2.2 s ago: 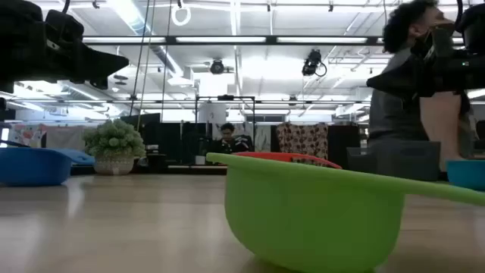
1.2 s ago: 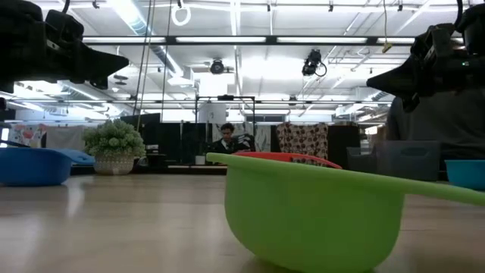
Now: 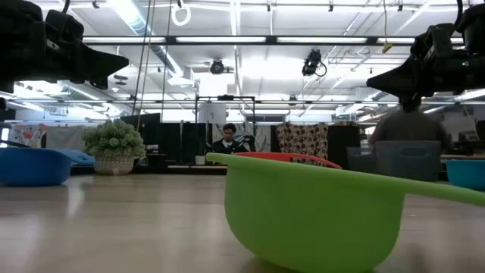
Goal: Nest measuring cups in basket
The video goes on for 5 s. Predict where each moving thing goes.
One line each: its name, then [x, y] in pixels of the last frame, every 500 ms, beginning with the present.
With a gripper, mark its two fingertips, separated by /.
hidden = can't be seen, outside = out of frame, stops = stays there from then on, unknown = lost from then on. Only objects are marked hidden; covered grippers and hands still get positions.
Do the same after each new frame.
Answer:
robot's left gripper: [130, 65]/[129, 64] [130, 65]/[129, 64] [130, 65]/[129, 64] [130, 65]/[129, 63] [133, 52]/[133, 51] [122, 6]/[121, 4] [149, 1]/outside [150, 9]/[150, 7] [151, 8]/[151, 6] [141, 14]/[141, 14] [92, 15]/[92, 13]
robot's right gripper: [366, 84]/[366, 85] [366, 84]/[366, 85] [366, 84]/[366, 85] [366, 83]/[366, 84] [366, 75]/[366, 76] [368, 35]/[368, 36] [340, 34]/[340, 34] [328, 57]/[328, 57] stops

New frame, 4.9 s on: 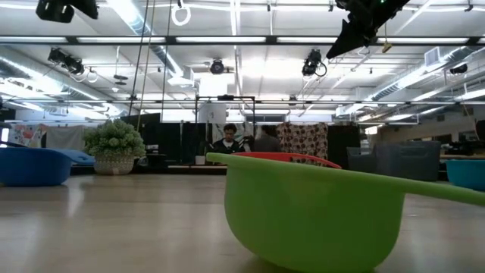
robot's left gripper: [95, 18]/[96, 18] [88, 16]/[92, 7] [73, 37]/[71, 28] [82, 53]/[85, 49] [80, 52]/[83, 48] [80, 52]/[83, 49] [70, 49]/[71, 45] [53, 32]/[51, 25] [53, 32]/[53, 25] [46, 29]/[50, 23] [46, 29]/[51, 22]
robot's right gripper: [327, 58]/[327, 58] [327, 58]/[327, 58] [327, 58]/[327, 59] [327, 58]/[327, 59] [319, 57]/[319, 57] [286, 65]/[287, 67] [241, 42]/[241, 45] [209, 75]/[213, 77] [227, 108]/[231, 107] [240, 135]/[243, 135] [238, 154]/[241, 153]

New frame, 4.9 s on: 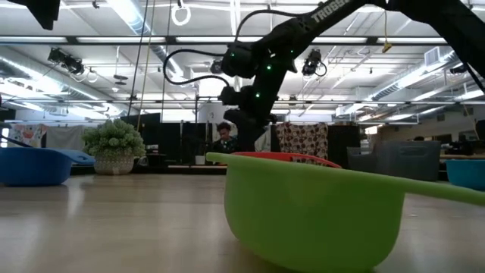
robot's right gripper: [239, 152]/[242, 151] [236, 159]/[239, 157] [236, 135]/[239, 134] [248, 145]/[250, 145] [249, 145]/[251, 145] [247, 145]/[249, 146] [247, 147]/[249, 148] [244, 154]/[246, 154] [250, 155]/[252, 154] [252, 155]/[252, 155] [246, 154]/[246, 154]

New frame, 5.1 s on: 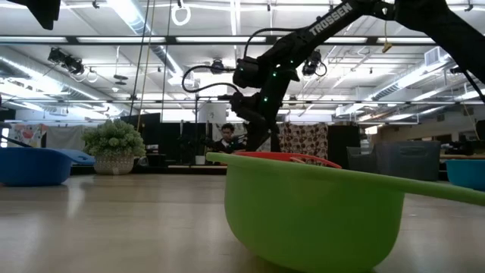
orange measuring cup: [271, 166] [271, 166] [271, 166] [271, 166] [272, 166] [273, 166] [274, 166] [266, 167] [259, 167] [252, 168] [252, 168]
robot's left gripper: [47, 29]/[51, 22] [47, 29]/[51, 22] [47, 29]/[53, 22] [47, 28]/[53, 22] [52, 27]/[58, 20] [52, 27]/[59, 20] [53, 27]/[60, 20] [53, 27]/[60, 20] [54, 27]/[60, 20] [51, 26]/[57, 19] [33, 23]/[42, 16]
robot's right gripper: [247, 154]/[247, 154] [262, 144]/[264, 142] [268, 149]/[270, 148] [270, 149]/[271, 148] [269, 150]/[270, 148] [273, 164]/[273, 162] [273, 172]/[273, 170] [275, 173]/[275, 173] [252, 174]/[251, 174] [252, 157]/[246, 156] [242, 73]/[239, 73]

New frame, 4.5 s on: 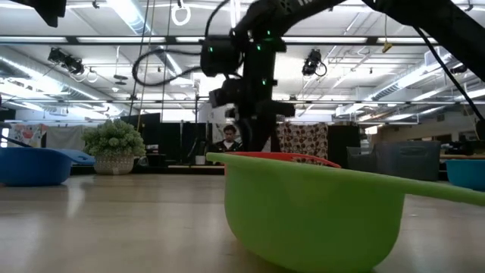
blue measuring cup: [36, 166] [36, 166] [36, 166] [36, 166] [36, 166] [37, 166] [37, 167] [60, 152] [118, 122] [189, 89] [246, 101]
robot's left gripper: [51, 26]/[57, 19] [33, 23]/[42, 16] [27, 49]/[27, 46] outside [11, 134]/[4, 136] [5, 149]/outside [14, 154]/[6, 156] [31, 161]/[30, 162] [124, 88]/[124, 88] [188, 73]/[188, 73] [251, 101]/[251, 101]
robot's right gripper: [252, 157]/[246, 156] [242, 73]/[239, 73] [265, 22]/[265, 25] [274, 2]/[273, 6] [273, 0]/[273, 5] [273, 0]/[273, 5] [273, 0]/[273, 5] [274, 1]/[273, 6] outside outside outside

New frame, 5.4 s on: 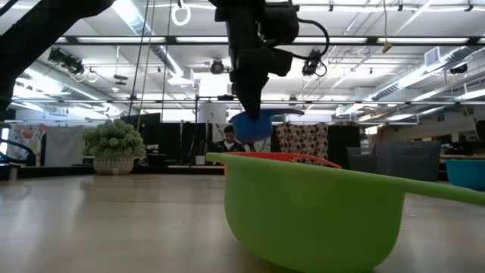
blue measuring cup: [255, 124] [251, 133] [248, 148] [245, 160] stops
robot's left gripper: [254, 122]/[254, 122] [250, 132]/[250, 132] [242, 157]/[243, 157] [243, 151]/[246, 151] [243, 111]/[246, 109] [219, 24]/[220, 17] [236, 6]/outside [265, 71]/[266, 65] [275, 133]/[276, 131] [276, 133]/[279, 131] [270, 158]/[272, 157]

